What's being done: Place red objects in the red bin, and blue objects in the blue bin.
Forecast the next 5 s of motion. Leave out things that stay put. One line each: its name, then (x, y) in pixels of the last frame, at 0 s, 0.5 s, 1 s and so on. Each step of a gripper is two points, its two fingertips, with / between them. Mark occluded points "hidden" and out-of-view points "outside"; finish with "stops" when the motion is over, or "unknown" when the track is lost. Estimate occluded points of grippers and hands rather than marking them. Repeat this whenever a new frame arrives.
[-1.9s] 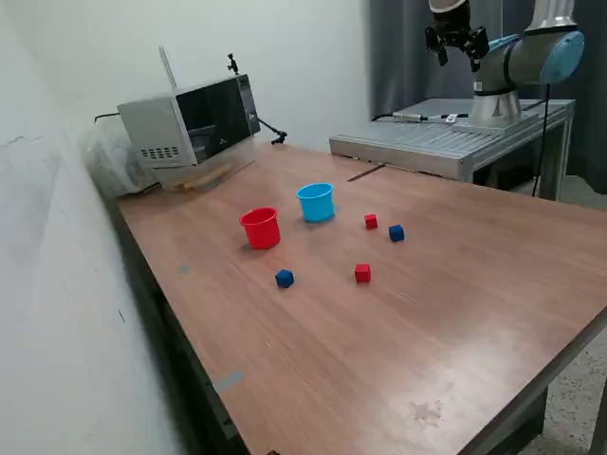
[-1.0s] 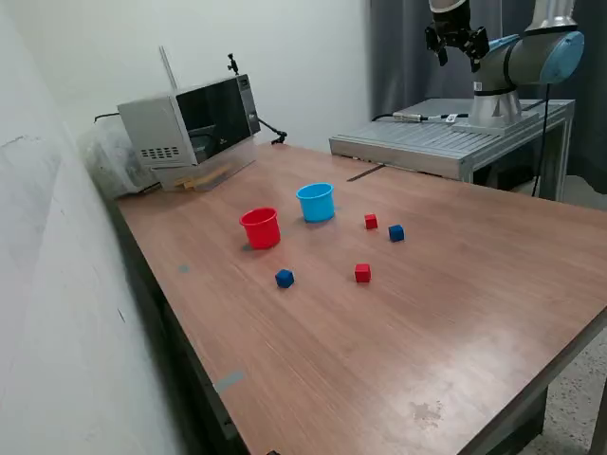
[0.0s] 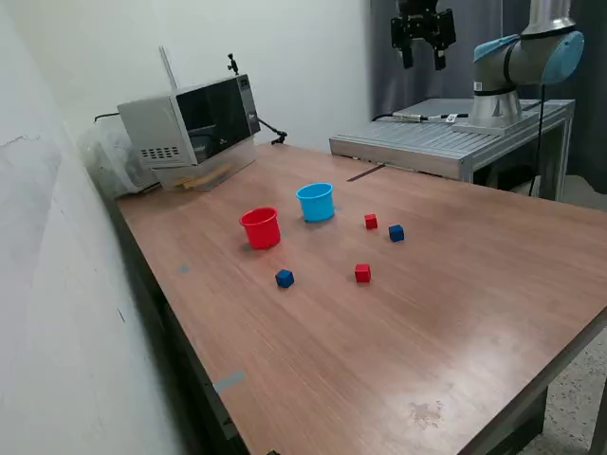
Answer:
blue cube: (396, 233) (396, 233) (396, 233) (396, 233) (396, 233) (393, 229) (386, 218) (378, 207) (349, 185) (314, 162) hidden
gripper: (412, 68)/(441, 69) (401, 81)/(436, 80) (393, 136)/(424, 138) (394, 187)/(415, 198) (388, 209)/(404, 224) (389, 220)/(405, 236) (396, 232)/(402, 238) (393, 229)/(393, 229) (352, 181)/(352, 181) (311, 167)/(311, 167) (310, 183)/(310, 183)

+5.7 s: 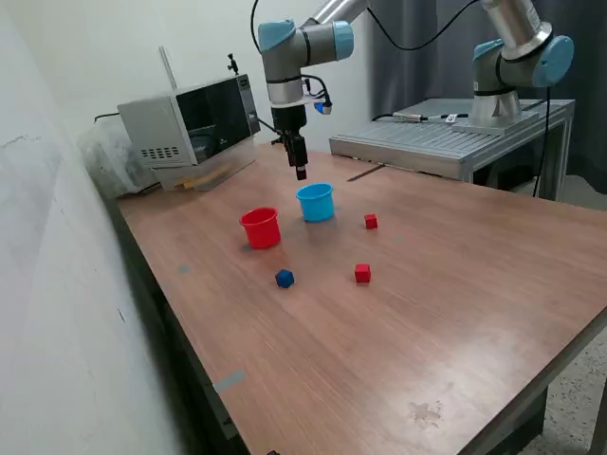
blue cube: (285, 279) (285, 279) (285, 279) (285, 279) (285, 279) (283, 275) (274, 254) (311, 203) (314, 181) hidden hidden
gripper: (295, 167)/(303, 180) (285, 163)/(303, 171) (270, 214)/(297, 222) (268, 255)/(298, 265) (268, 273)/(298, 284) (274, 280)/(285, 285) (275, 259)/(275, 259) (308, 202)/(308, 202) (316, 184)/(316, 184) (306, 180)/(306, 180) (306, 182)/(306, 182)

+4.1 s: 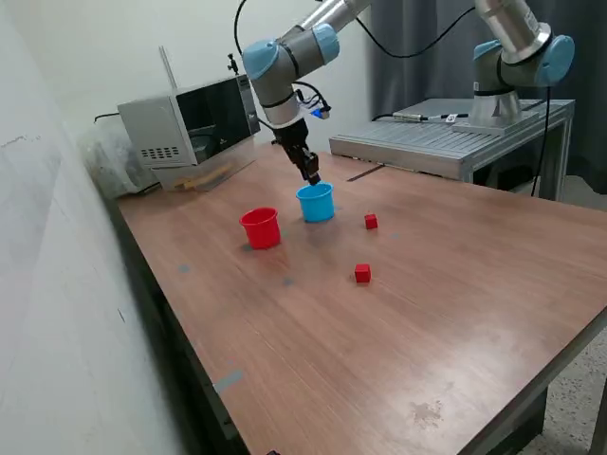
red cube: (371, 221) (371, 221) (371, 221) (371, 221) (371, 221) (371, 221) (371, 221) (371, 221) (370, 221) (362, 213) (325, 185)
gripper: (312, 182)/(312, 182) (306, 181)/(306, 181) (306, 181)/(306, 181) (319, 162)/(336, 172) (357, 164)/(372, 174) (365, 192)/(377, 204) (372, 205)/(384, 219) (371, 208)/(383, 223) (374, 218)/(379, 223) (372, 218)/(372, 218) (328, 184)/(328, 184)

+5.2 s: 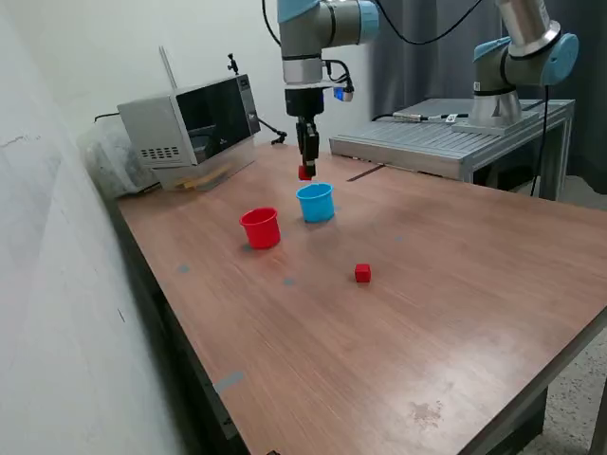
red cube: (304, 173) (267, 183) (255, 200) hidden hidden hidden hidden hidden hidden hidden hidden
gripper: (309, 175)/(309, 175) (271, 185)/(271, 185) (260, 202)/(260, 202) (258, 189)/(256, 203) (278, 171)/(288, 183) (320, 184)/(343, 194) (339, 230)/(360, 247) (349, 245)/(360, 268) (353, 258)/(393, 268) (337, 265)/(380, 271) (337, 264)/(381, 268)

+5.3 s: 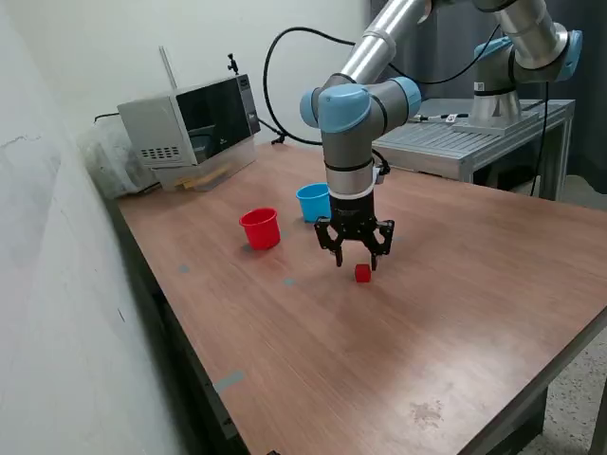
red cube: (362, 273) (354, 260) (343, 245) (289, 206) (249, 191) (245, 204) hidden hidden hidden hidden hidden
gripper: (351, 266)/(367, 267) (369, 269)/(369, 269) (347, 240)/(347, 240) (294, 203)/(294, 203) (252, 188)/(252, 188) (247, 201)/(247, 201) (250, 206)/(250, 206) (255, 205)/(255, 205) (266, 186)/(280, 204) (328, 136)/(353, 149) (387, 88)/(416, 97)

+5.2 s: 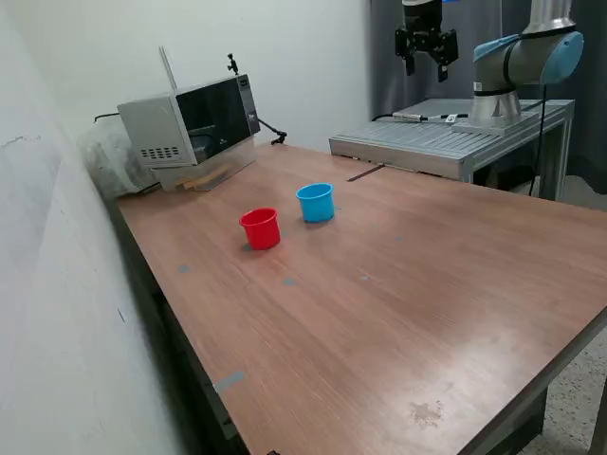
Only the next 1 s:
gripper: (413, 75)/(442, 80) (441, 57)/(472, 59) (441, 57)/(473, 58)

